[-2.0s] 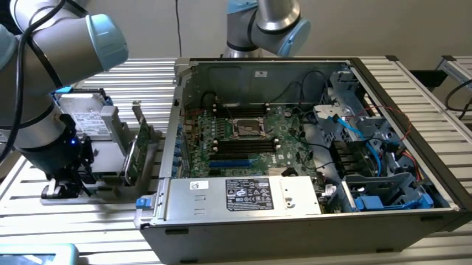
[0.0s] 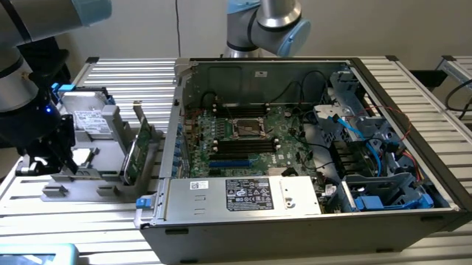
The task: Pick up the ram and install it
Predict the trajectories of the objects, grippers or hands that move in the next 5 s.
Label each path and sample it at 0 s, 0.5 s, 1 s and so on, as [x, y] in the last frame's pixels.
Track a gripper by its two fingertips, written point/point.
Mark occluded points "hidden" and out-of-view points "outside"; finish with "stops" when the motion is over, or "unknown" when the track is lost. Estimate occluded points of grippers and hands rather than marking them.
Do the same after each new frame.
green RAM stick: [64, 174] [59, 169] [55, 165] [53, 161] [52, 158] [52, 155] [55, 154] [57, 153] [60, 152] [61, 151] [63, 148]
gripper: [71, 171]/[70, 173] [68, 167]/[67, 169] [64, 164]/[63, 166] [61, 160]/[61, 162] [60, 157]/[60, 159] [61, 153]/[60, 155] [64, 153]/[63, 155] [67, 152]/[66, 154] [69, 150]/[68, 152] stops

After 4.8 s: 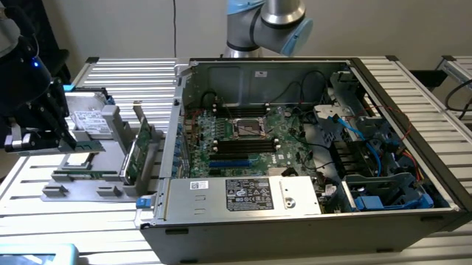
green RAM stick: [61, 149] [66, 146] [71, 143] [76, 140] [81, 137] [87, 136] [93, 134] [98, 133] [105, 132] [115, 132] [125, 132]
gripper: [69, 147]/[68, 149] [71, 144]/[70, 146] [77, 139]/[76, 142] [85, 137]/[85, 139] [94, 135]/[93, 137] [102, 134]/[101, 137] [108, 134]/[107, 136] [110, 132]/[110, 134] [118, 130]/[118, 132] [129, 130]/[128, 132] [138, 130]/[138, 132]

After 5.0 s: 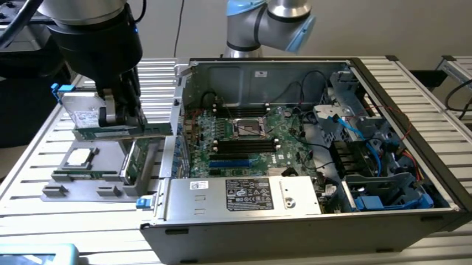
green RAM stick: [125, 132] [134, 131] [146, 131] [157, 130] [164, 130] [172, 130] [182, 131] [192, 131] [204, 131] [212, 130] [221, 130]
gripper: [138, 130]/[138, 132] [149, 129]/[149, 131] [160, 128]/[160, 131] [168, 128]/[168, 130] [176, 128]/[176, 130] [185, 128]/[185, 130] [195, 129]/[195, 131] [205, 129]/[206, 131] [215, 129]/[215, 131] [224, 129]/[224, 131] [233, 129]/[233, 131]

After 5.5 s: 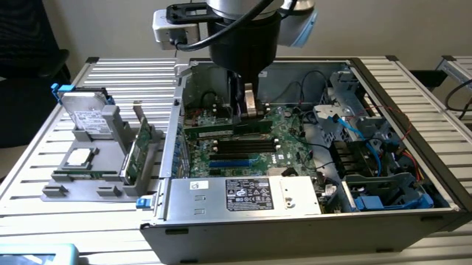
green RAM stick: [229, 130] [233, 127] [238, 124] [242, 121] [247, 118] [250, 114] [252, 111] [253, 107] [253, 105] stops
gripper: [240, 128]/[241, 130] [245, 126]/[245, 128] [249, 124]/[249, 125] [253, 120]/[254, 122] [257, 116]/[258, 118] [260, 112]/[261, 114] [262, 109]/[262, 110] [262, 106]/[263, 107] [262, 104]/[263, 105] stops

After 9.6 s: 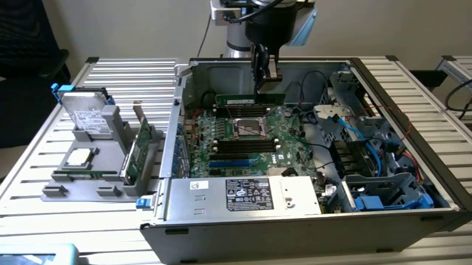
green RAM stick: [250, 100] [250, 101] [250, 102] [249, 103] [249, 105] [249, 107] [249, 109] [248, 111] [248, 113] [248, 116] [248, 119]
gripper: [259, 99]/[259, 100] [259, 99]/[259, 101] [258, 101]/[259, 102] [258, 102]/[258, 103] [257, 103]/[258, 104] [257, 106]/[257, 107] [256, 108]/[257, 110] [256, 111]/[257, 112] [256, 113]/[256, 115] [256, 115]/[256, 117] [256, 118]/[257, 119]

